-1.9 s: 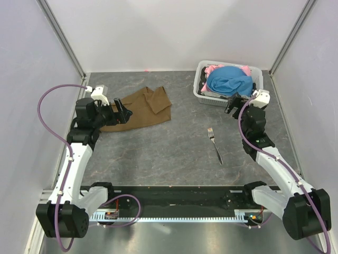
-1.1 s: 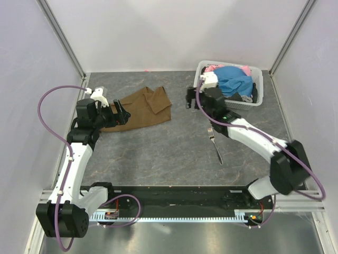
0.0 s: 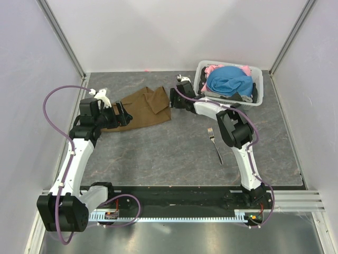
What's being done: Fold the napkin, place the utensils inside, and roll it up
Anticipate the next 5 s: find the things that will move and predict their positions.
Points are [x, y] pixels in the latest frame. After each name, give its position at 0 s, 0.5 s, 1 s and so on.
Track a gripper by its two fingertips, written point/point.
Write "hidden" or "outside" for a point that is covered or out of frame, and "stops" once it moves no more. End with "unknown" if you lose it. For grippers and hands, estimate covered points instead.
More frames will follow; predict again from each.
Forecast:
brown cloth napkin: [139, 111] [139, 111] [140, 111] [146, 116] [149, 118] [149, 119] [148, 119] [148, 120] [148, 122] stops
robot's left gripper: [117, 119]/[131, 117] [118, 120]/[132, 117] [119, 120]/[132, 118] [142, 126]/[154, 126] [166, 128]/[177, 130] [175, 120]/[182, 121] [176, 129]/[182, 131] [176, 132]/[178, 132] [166, 143]/[166, 143] [153, 150]/[159, 151] [165, 145]/[171, 147]
robot's right gripper: [169, 104]/[178, 104] [168, 103]/[173, 104] [171, 105]/[171, 105] [194, 102]/[194, 102] [205, 108]/[205, 108] [206, 112]/[206, 112] [205, 114]/[205, 114] [205, 113]/[205, 113] [205, 113]/[205, 113] [205, 119]/[205, 119] [203, 119]/[203, 119]

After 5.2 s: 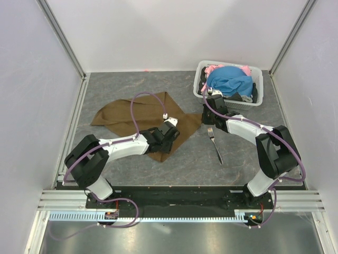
brown cloth napkin: [148, 124] [148, 123] [148, 123] [147, 123] [147, 123] [149, 124] [149, 124] [152, 116] [168, 101] [153, 116] [146, 91]
robot's left gripper: [164, 146]/[169, 148] [164, 146]/[170, 148] [166, 143]/[171, 144] [169, 142]/[172, 143] [169, 142]/[169, 142] [170, 145]/[170, 145] [170, 147]/[170, 147] [136, 107]/[136, 107] [73, 91]/[73, 91] [92, 68]/[92, 68] [82, 67]/[82, 67]
robot's right gripper: [203, 119]/[203, 119] [202, 119]/[202, 119] [201, 119]/[201, 119] [201, 120]/[201, 120] [201, 120]/[201, 120] [203, 120]/[203, 120] [203, 121]/[203, 121] [206, 104]/[206, 104] [237, 65]/[237, 65] [204, 56]/[204, 56] [201, 48]/[201, 48]

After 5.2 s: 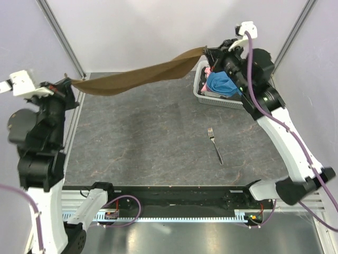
brown cloth napkin: [144, 75] [149, 97] [154, 119] [152, 127] [152, 126] [152, 126] [152, 126] [152, 126] [152, 126] [152, 126] [156, 127]
robot's left gripper: [69, 76]/[69, 76] [65, 69]/[65, 69] [98, 94]/[100, 92] [91, 89]/[105, 81] [117, 106]/[131, 102] stops
robot's right gripper: [207, 48]/[207, 48] [204, 30]/[204, 30] [169, 65]/[170, 65] [168, 77]/[180, 76] [197, 125]/[208, 125] [206, 140]/[215, 140] [206, 146]/[215, 147] [207, 144]/[215, 144] [209, 141]/[214, 142] [211, 139]/[211, 139] [220, 135]/[220, 135]

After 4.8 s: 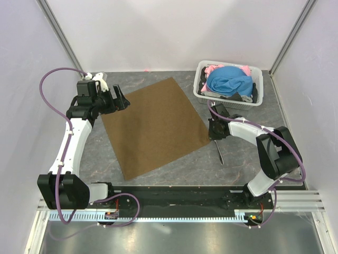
brown cloth napkin: [152, 126] [160, 128] [153, 128] [142, 126] stops
robot's left gripper: [114, 107]/[129, 103] [114, 107]/[129, 103] [116, 106]/[130, 102] [106, 107]/[122, 102] [106, 107]/[121, 102] [106, 107]/[122, 102] [105, 106]/[119, 101] [107, 115]/[114, 111] [108, 114]/[112, 112] [108, 115]/[111, 113] [109, 114]/[109, 114]
robot's right gripper: [212, 138]/[212, 138] [224, 132]/[224, 132] [181, 121]/[181, 121] [123, 111]/[123, 111] [119, 111]/[119, 111] [117, 106]/[117, 106] [125, 113]/[132, 114] [157, 96]/[163, 95] [177, 98]/[184, 96] [181, 104]/[188, 103] [182, 105]/[189, 104]

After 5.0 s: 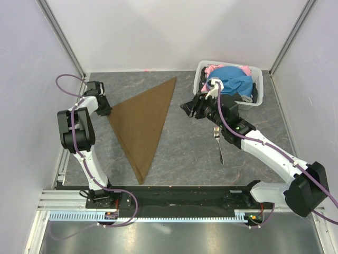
robot's left gripper: [109, 114]/[109, 114] [109, 113]/[109, 113] [107, 108]/[107, 108] [106, 107]/[106, 107] [102, 107]/[102, 107] [102, 109]/[102, 109] [103, 109]/[103, 109] [95, 111]/[109, 104] [108, 87]/[125, 83] [112, 98]/[129, 94] [114, 97]/[130, 94]
robot's right gripper: [182, 105]/[189, 104] [182, 105]/[189, 104] [182, 106]/[189, 105] [182, 106]/[189, 105] [181, 107]/[188, 106] [181, 107]/[188, 106] [180, 108]/[188, 107] [185, 112]/[194, 112] [205, 126]/[215, 126] [214, 140]/[222, 139] [217, 144]/[218, 144]

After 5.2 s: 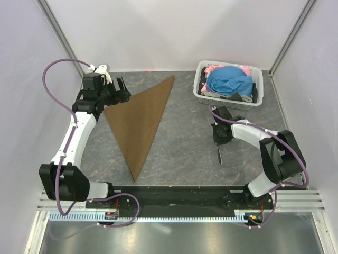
metal fork: [218, 145] [208, 144] [182, 134] [156, 123] [148, 120] stops
robot's right gripper: [218, 144]/[218, 144] [207, 141]/[207, 141] [181, 136]/[181, 136] [152, 120]/[152, 120] [148, 118]/[148, 118] [150, 120]/[150, 120] [146, 118]/[151, 120] [152, 103]/[157, 105] [163, 102]/[166, 103] [164, 106]/[167, 107] [166, 106]/[166, 106]

